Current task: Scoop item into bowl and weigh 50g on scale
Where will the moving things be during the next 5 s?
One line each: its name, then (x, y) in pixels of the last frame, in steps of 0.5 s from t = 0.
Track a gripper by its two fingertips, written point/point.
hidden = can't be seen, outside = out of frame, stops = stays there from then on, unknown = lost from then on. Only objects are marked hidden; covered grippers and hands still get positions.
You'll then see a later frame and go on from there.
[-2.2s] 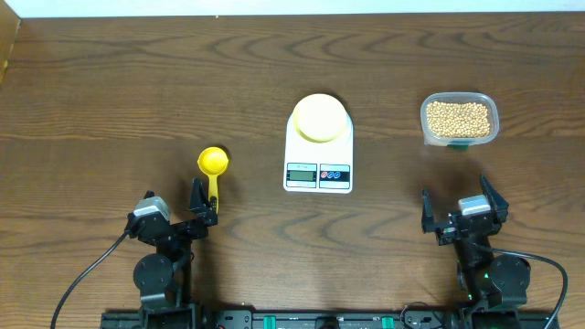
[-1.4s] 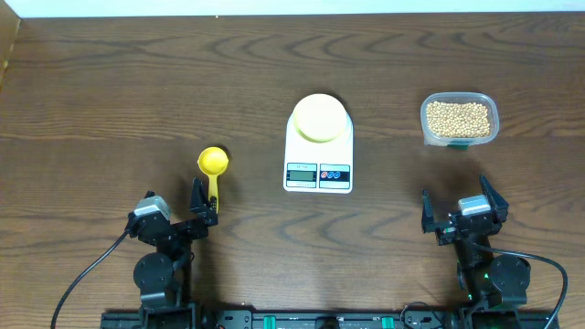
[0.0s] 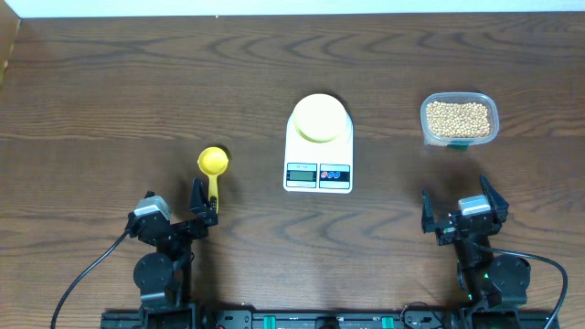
robot's left gripper: (154, 192)/(197, 182) (154, 192)/(197, 182) (154, 192)/(197, 182) (154, 192)/(197, 182) (157, 201)/(198, 187) (150, 200)/(192, 185) (148, 185)/(190, 168) (139, 168)/(184, 151) (136, 164)/(183, 147) (137, 164)/(185, 148) (138, 159)/(186, 144)

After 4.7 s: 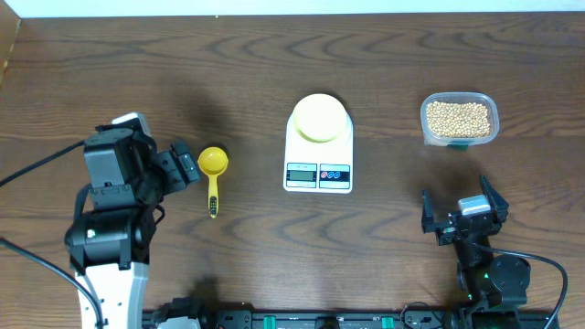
robot's left gripper: (138, 164)/(186, 148) (138, 157)/(186, 141) (128, 165)/(175, 147) (138, 169)/(185, 156) (143, 168)/(188, 155) (155, 164)/(201, 154) (159, 165)/(203, 156) stops

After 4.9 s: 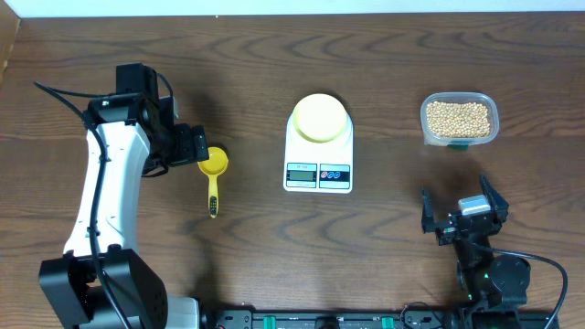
robot's left gripper: (160, 163)/(204, 154) (164, 166)/(206, 157) (166, 168)/(208, 159) (169, 169)/(210, 160) (169, 165)/(210, 157) (173, 176)/(213, 169) (174, 177)/(214, 170) (174, 174)/(214, 166) (177, 177)/(215, 169) (176, 170)/(215, 162) (176, 169)/(215, 162)

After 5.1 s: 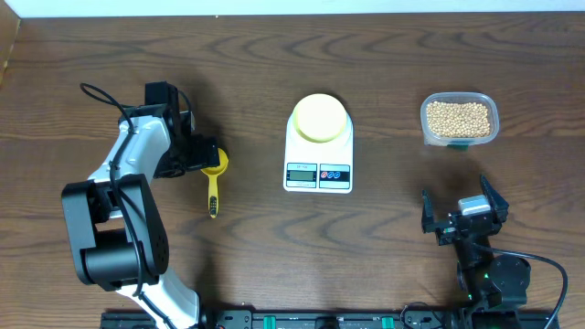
robot's left gripper: (176, 169)/(215, 162) (178, 176)/(216, 169) (178, 177)/(216, 170) (178, 177)/(216, 170) (178, 177)/(216, 170) (178, 177)/(216, 170) (178, 177)/(217, 170) (182, 176)/(213, 171) (189, 175)/(206, 172) (196, 174)/(198, 173) (197, 177)/(198, 177)

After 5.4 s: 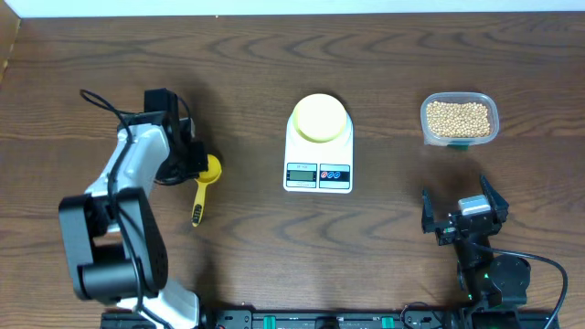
yellow measuring scoop: (204, 180) (200, 174) (199, 171) (199, 171) (199, 164) (205, 153) (211, 147) (214, 146) (222, 145) (235, 148) (247, 151)
robot's left gripper: (194, 173)/(196, 173) (187, 162)/(188, 161) (187, 164)/(188, 164) (187, 165)/(189, 164) (184, 161)/(186, 160) (194, 157)/(195, 156) (199, 155)/(199, 153) (200, 157)/(200, 155) (211, 158)/(211, 156) (229, 160)/(229, 158) (236, 163)/(236, 162)

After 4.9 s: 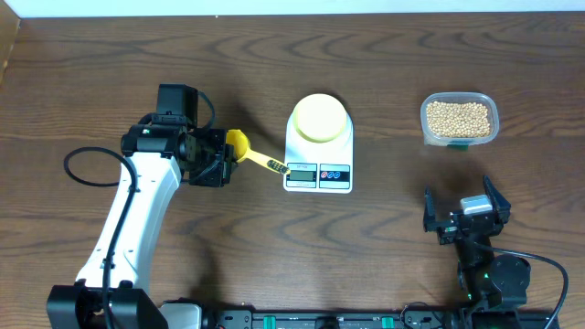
yellow measuring scoop: (246, 151) (254, 154) (263, 156) (267, 157) (267, 157) (268, 156) (270, 157) (274, 158) (278, 159) (285, 158) (294, 155)
robot's left gripper: (236, 162)/(236, 160) (242, 165)/(242, 163) (254, 168)/(255, 167) (256, 168)/(256, 167) (256, 168)/(256, 167) (256, 169)/(257, 167) (261, 170)/(261, 169) (265, 171)/(265, 169) (265, 171)/(265, 169) (281, 170)/(281, 169) (288, 167)/(288, 165)
robot's right gripper: (428, 188)/(480, 178) (424, 189)/(476, 177) (426, 182)/(466, 176) (427, 182)/(455, 175) (415, 164)/(440, 164) (397, 150)/(413, 152) (376, 149)/(384, 154) (372, 148)/(378, 155) (340, 162)/(349, 168) (333, 163)/(345, 171) (325, 168)/(336, 173)

